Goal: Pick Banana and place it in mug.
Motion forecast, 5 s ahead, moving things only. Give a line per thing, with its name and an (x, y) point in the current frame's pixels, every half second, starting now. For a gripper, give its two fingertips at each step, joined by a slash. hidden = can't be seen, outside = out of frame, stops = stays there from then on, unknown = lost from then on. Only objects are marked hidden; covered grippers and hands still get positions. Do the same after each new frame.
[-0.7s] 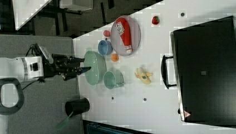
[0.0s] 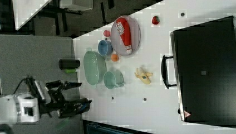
yellow peeled toy banana: (143, 76) (143, 76) (143, 76) (144, 76) (144, 77) (143, 79) (131, 83) (111, 87) (103, 87) (102, 86) (101, 85)
black robot gripper: (81, 84)/(92, 101) (109, 82)/(114, 91) (137, 81)/(136, 82) (146, 80)/(143, 79) (149, 80)/(146, 79) (145, 82)/(142, 81) (132, 85)/(129, 84) (112, 89)/(109, 88) (104, 90)/(101, 88) (103, 88)/(100, 87) (101, 87)/(98, 85)

